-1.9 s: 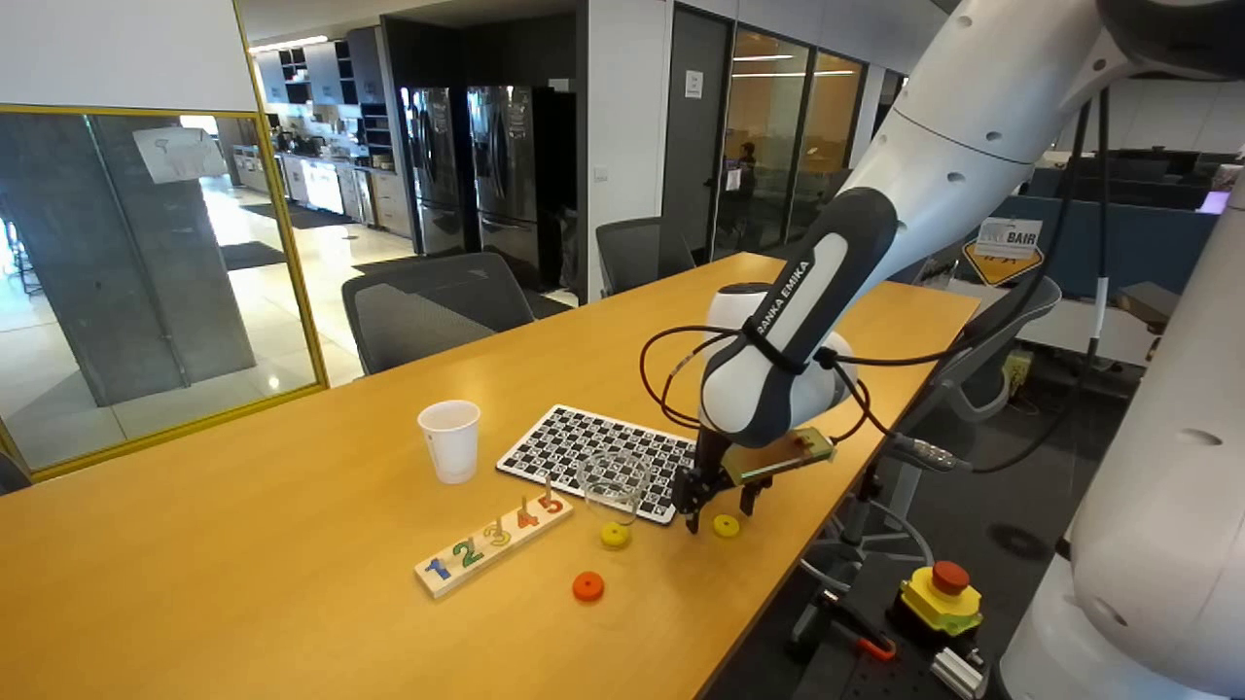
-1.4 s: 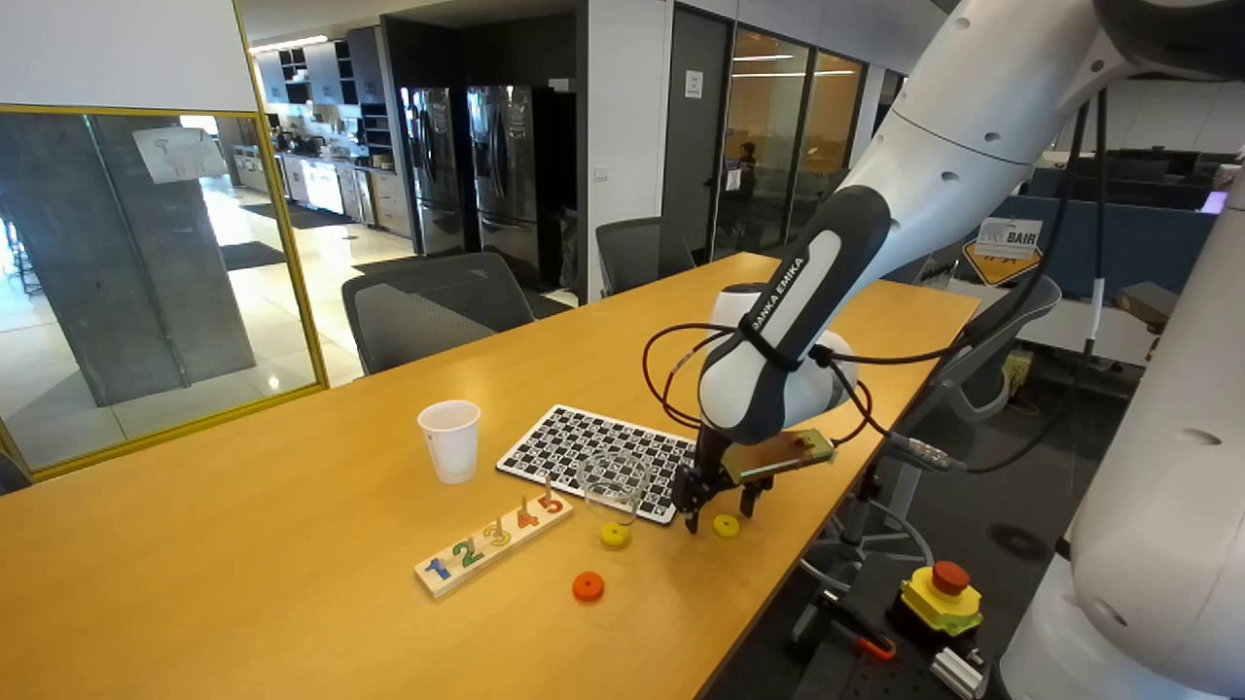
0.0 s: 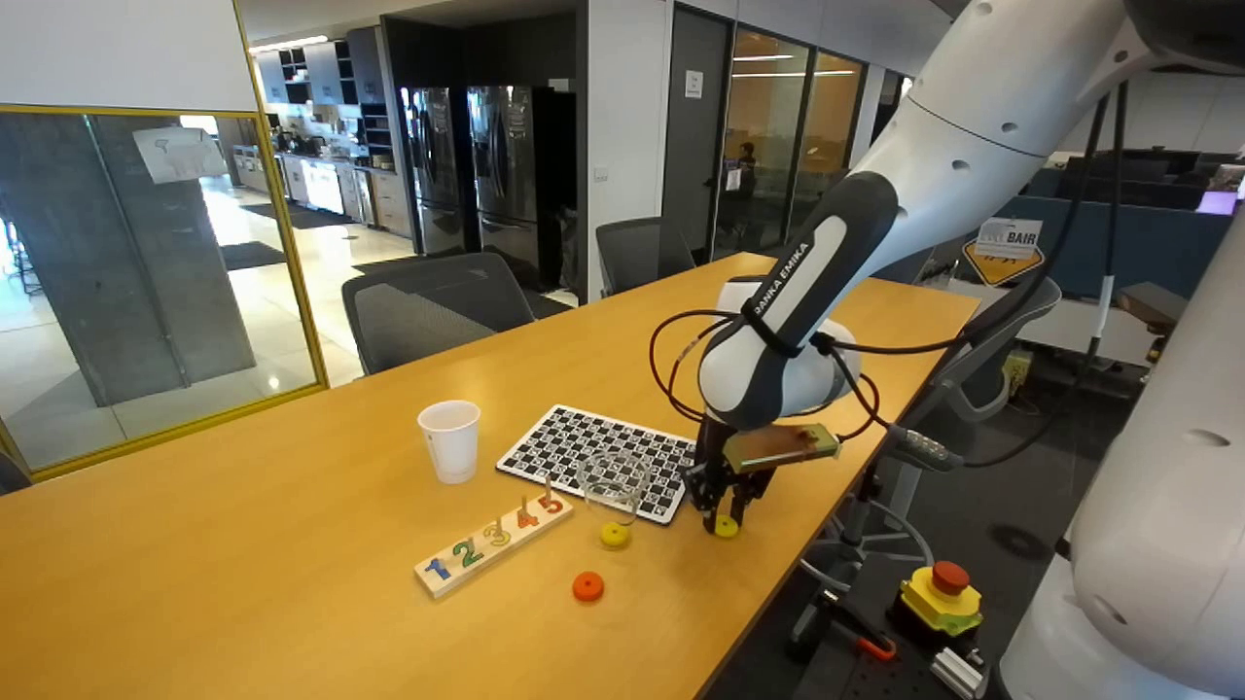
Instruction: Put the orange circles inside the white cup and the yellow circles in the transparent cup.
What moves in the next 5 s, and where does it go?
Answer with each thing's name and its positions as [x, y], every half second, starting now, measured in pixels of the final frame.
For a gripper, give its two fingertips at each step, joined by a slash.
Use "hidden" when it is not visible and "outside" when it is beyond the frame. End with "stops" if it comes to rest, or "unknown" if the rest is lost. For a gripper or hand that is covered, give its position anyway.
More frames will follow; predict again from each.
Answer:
yellow ring: [726, 525] [709, 510] [679, 473] [653, 445] [636, 450] [618, 473] [605, 533] [605, 533] [605, 531] [605, 531] hidden
gripper: [733, 522]/[710, 528] [721, 510]/[698, 516] [672, 461]/[649, 468] [665, 438]/[641, 446] [644, 445]/[621, 454] [626, 464]/[604, 474] [628, 463]/[581, 489] [618, 488]/[560, 524] [619, 540]/[552, 575] [614, 573]/[543, 594] [618, 581]/[547, 591]

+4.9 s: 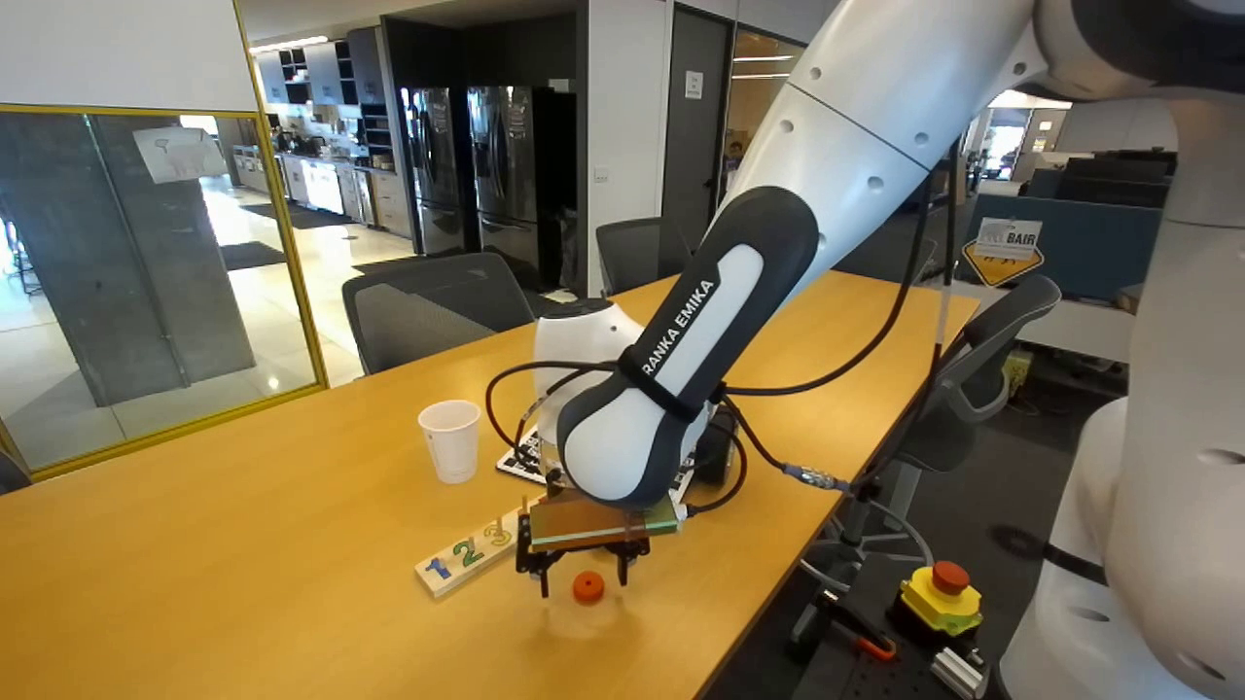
orange ring: [588, 585] [588, 585] [588, 585] [588, 585] [579, 584] [561, 554] [531, 476] [500, 406] [474, 395] [455, 402] hidden
gripper: [618, 579]/[547, 591] [617, 584]/[546, 589] [617, 582]/[546, 584] [617, 584]/[547, 586] [596, 586]/[561, 586] [584, 569]/[553, 570] [539, 466]/[509, 470] [518, 398]/[490, 402] [486, 393]/[460, 399] [468, 402]/[443, 408] [471, 402]/[437, 410]

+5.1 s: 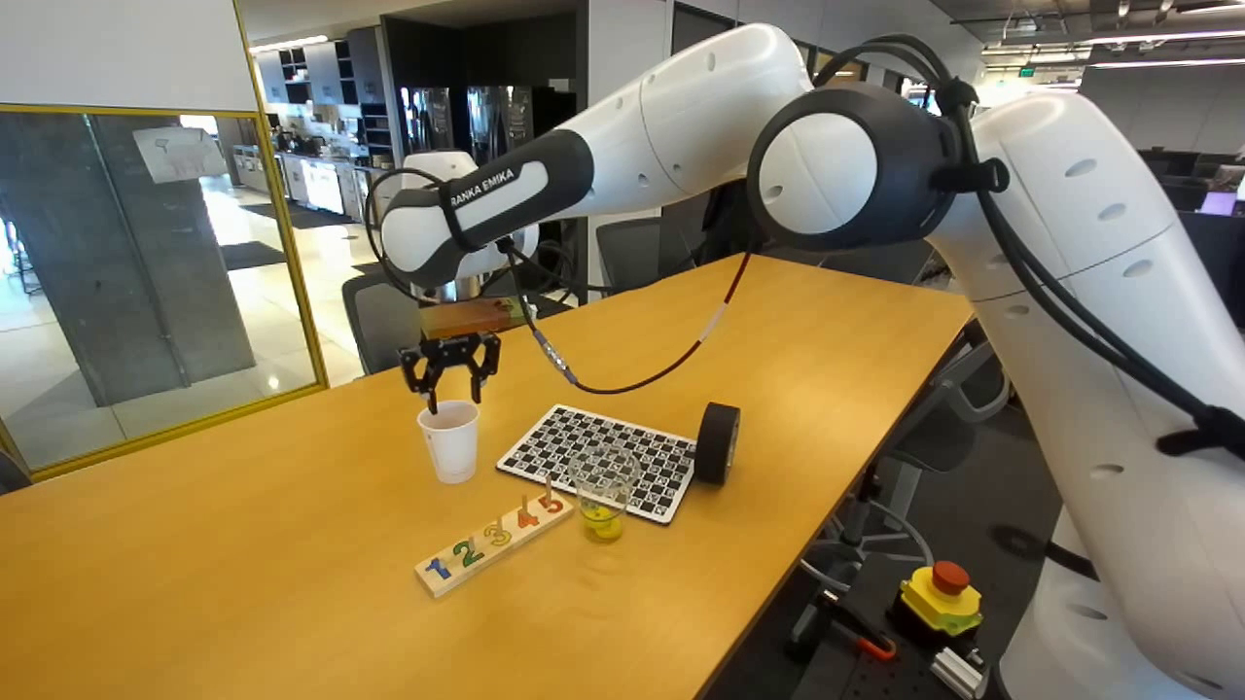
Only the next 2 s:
gripper: [475, 401]/[438, 411] [526, 366]/[471, 386] [593, 351]/[544, 378] [663, 356]/[619, 386] [724, 360]/[677, 381]

